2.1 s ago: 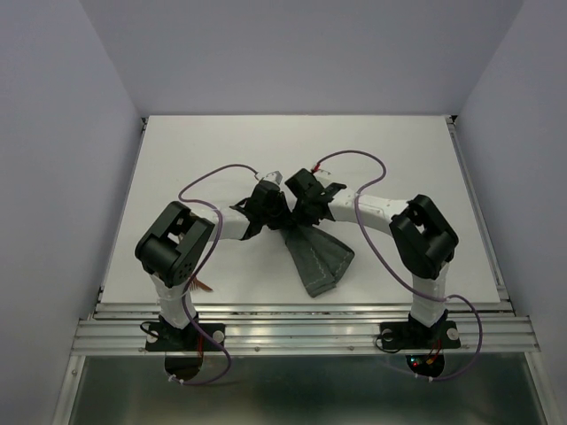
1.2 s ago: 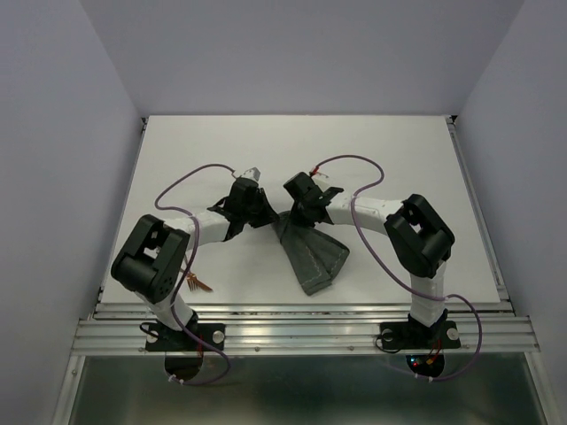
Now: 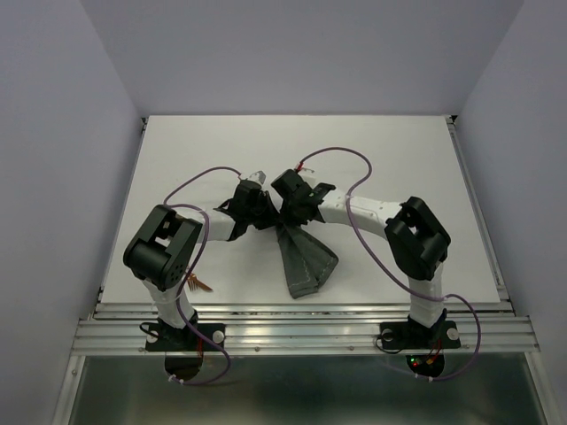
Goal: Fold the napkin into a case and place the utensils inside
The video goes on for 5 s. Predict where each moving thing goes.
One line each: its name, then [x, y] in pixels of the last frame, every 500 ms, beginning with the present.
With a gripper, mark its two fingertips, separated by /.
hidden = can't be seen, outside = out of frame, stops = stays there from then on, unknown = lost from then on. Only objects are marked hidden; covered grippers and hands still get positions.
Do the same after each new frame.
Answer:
dark gray cloth napkin: [304, 256] [302, 254] [297, 248] [292, 237] [296, 232] [302, 229] stops
robot's left gripper: [283, 220]/[283, 220] [280, 218]/[280, 218] [273, 215]/[273, 215] [262, 216]/[277, 210] [279, 235]/[301, 234] [297, 244]/[323, 251] [309, 242]/[323, 247] [302, 239]/[302, 239] [285, 238]/[285, 238] [284, 243]/[284, 243] [285, 244]/[285, 244]
robot's right gripper: [285, 220]/[285, 220] [283, 221]/[283, 221] [289, 217]/[289, 217] [297, 205]/[297, 205] [307, 202]/[307, 202] [312, 201]/[312, 201] [316, 202]/[316, 202] [318, 202]/[318, 202] [318, 201]/[318, 201] [312, 198]/[323, 203] [315, 194]/[331, 200]

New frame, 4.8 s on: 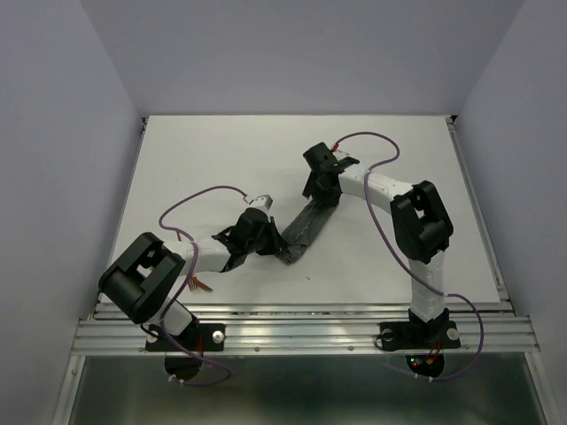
dark gray cloth napkin: [305, 228] [306, 228] [303, 231] [299, 233] [298, 233] [299, 234] [301, 233] [299, 237] stops
robot's left gripper: [285, 244]/[285, 244] [285, 245]/[285, 245] [285, 247]/[285, 247] [271, 247]/[289, 245] [264, 249]/[286, 246] [277, 247]/[285, 246] [284, 248]/[285, 248] [280, 249]/[282, 248] [271, 258]/[285, 254] [270, 255]/[287, 250] [274, 250]/[291, 245]
robot's right gripper: [311, 197]/[326, 203] [321, 198]/[326, 200] [309, 215]/[310, 215] [301, 218]/[301, 218] [300, 217]/[301, 218] [298, 215]/[299, 215] [301, 211]/[303, 212] [299, 232]/[302, 232] [296, 240]/[299, 240] stops

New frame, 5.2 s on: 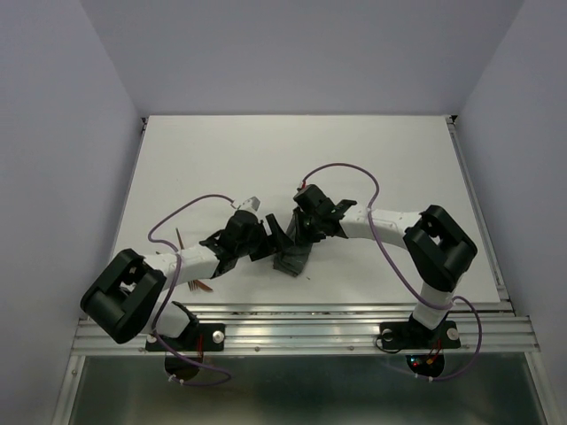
dark gray cloth napkin: [297, 241] [298, 241] [299, 239] [302, 243] [307, 246] [307, 246] [307, 246] [307, 246] [307, 242] stops
robot's left gripper: [274, 249]/[292, 242] [284, 249]/[284, 249] [284, 253]/[284, 253] [286, 258]/[286, 258] [299, 269]/[312, 264] [290, 251]/[304, 246] [276, 228]/[289, 222] [282, 217]/[290, 214] [281, 217]/[281, 217] [268, 232]/[268, 232] [264, 229]/[265, 229]
robot's right gripper: [296, 241]/[299, 241] [296, 241]/[299, 241] [310, 218]/[315, 218] [324, 227]/[329, 228] [310, 215]/[314, 215] [316, 210]/[321, 210] [312, 232]/[316, 232] [317, 265]/[321, 265] [319, 257]/[324, 257] [322, 246]/[327, 244] [293, 220]/[305, 215]

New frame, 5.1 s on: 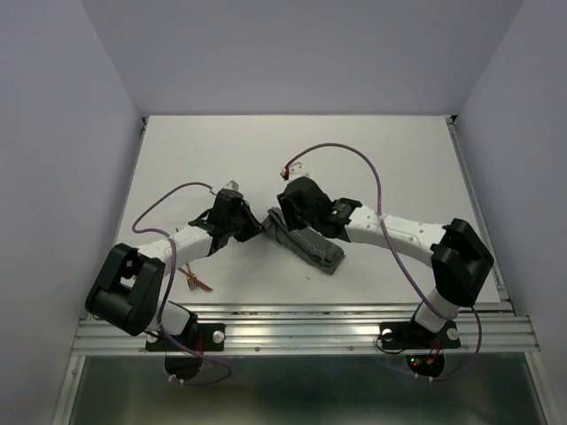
dark gray cloth napkin: [304, 242] [303, 242] [301, 243] [302, 243] [304, 245] [305, 245] [307, 246] [309, 247] [311, 248] stops
robot's left gripper: [263, 229]/[263, 228] [257, 231]/[267, 225] [255, 221]/[256, 221] [258, 225]/[258, 225] [262, 228]/[262, 228] [266, 222]/[266, 222] [266, 223]/[272, 221] [272, 235]/[278, 234] [277, 232]/[277, 232] stops
robot's right gripper: [286, 217]/[298, 212] [275, 222]/[287, 215] [269, 220]/[280, 212] [276, 215]/[276, 215] [276, 217]/[276, 217] [278, 218]/[278, 218] [281, 219]/[281, 219] [284, 217]/[284, 217] [284, 221]/[284, 221] [285, 222]/[285, 222] [287, 227]/[287, 227]

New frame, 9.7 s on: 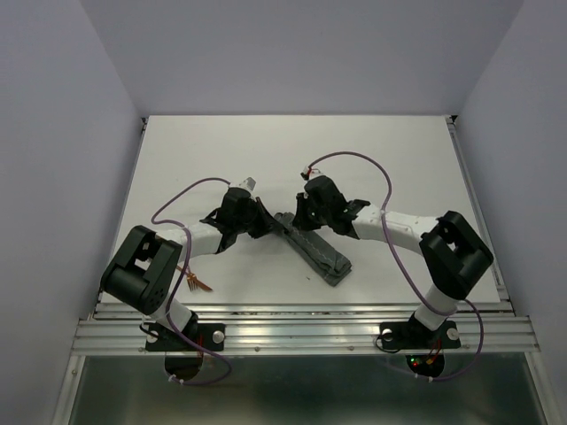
robot's right gripper: [293, 222]/[294, 222] [286, 226]/[286, 226] [288, 226]/[288, 226] [289, 223]/[289, 223] [283, 228]/[283, 228] [279, 227]/[279, 227] [286, 217]/[287, 217] [291, 223]/[292, 223] [286, 217]/[287, 217] [283, 221]/[283, 221] [290, 220]/[291, 220]

